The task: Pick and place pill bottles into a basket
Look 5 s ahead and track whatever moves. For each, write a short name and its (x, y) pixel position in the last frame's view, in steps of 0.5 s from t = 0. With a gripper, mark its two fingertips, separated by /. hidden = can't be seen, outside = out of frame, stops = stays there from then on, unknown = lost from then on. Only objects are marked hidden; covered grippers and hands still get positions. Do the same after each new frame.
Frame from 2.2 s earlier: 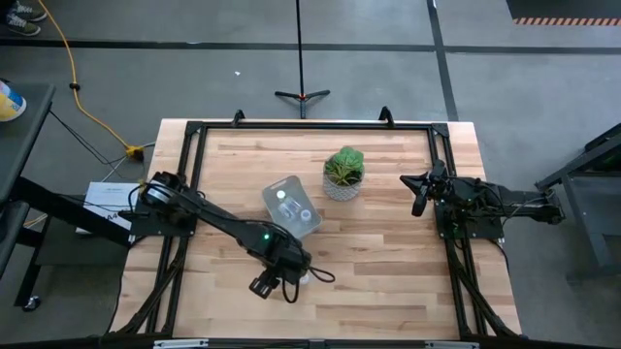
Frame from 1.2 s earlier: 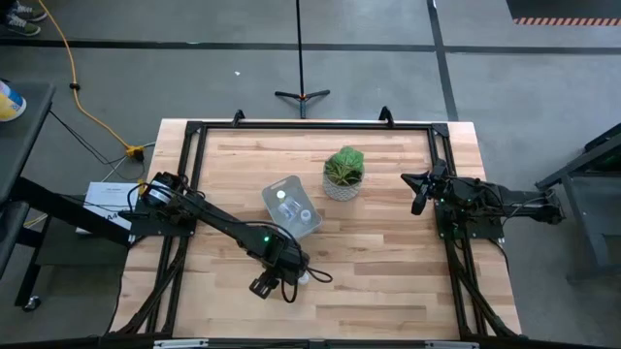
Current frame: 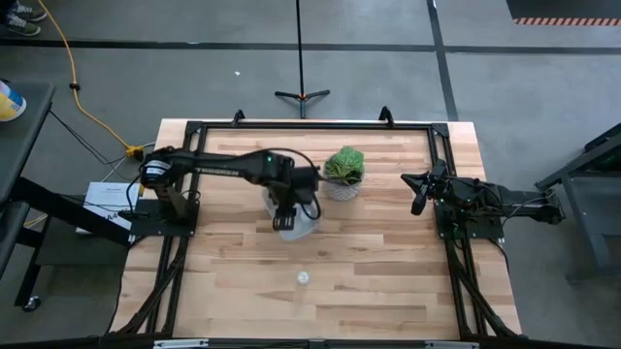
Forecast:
robot's left gripper: (293, 204)/(292, 215) (294, 210)/(292, 221) (291, 216)/(289, 227) (292, 212)/(290, 228) (307, 228)/(301, 243) (310, 265)/(300, 280) (309, 273)/(299, 287) (307, 273)/(297, 286) (306, 272)/(299, 281) (312, 234)/(308, 245) (308, 226)/(303, 237)

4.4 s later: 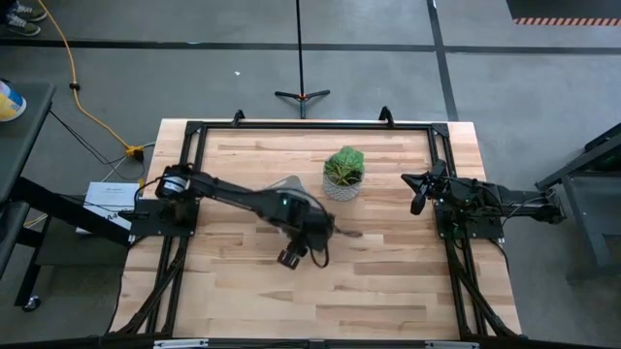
robot's left gripper: (312, 241)/(307, 251) (305, 226)/(301, 237) (306, 215)/(302, 226) (299, 211)/(296, 222) (299, 215)/(296, 227) (305, 212)/(303, 225) (319, 195)/(319, 197) (256, 176)/(256, 177) (242, 178)/(243, 180) (242, 181)/(242, 182) (245, 189)/(245, 190)
robot's right gripper: (401, 176)/(401, 176) (401, 176)/(401, 176) (401, 176)/(401, 176) (401, 176)/(401, 175) (401, 176)/(401, 175) (401, 175)/(401, 175) (400, 177)/(400, 177) (398, 178)/(398, 178) (397, 185)/(397, 185) (392, 189)/(392, 189) (390, 193)/(390, 192)

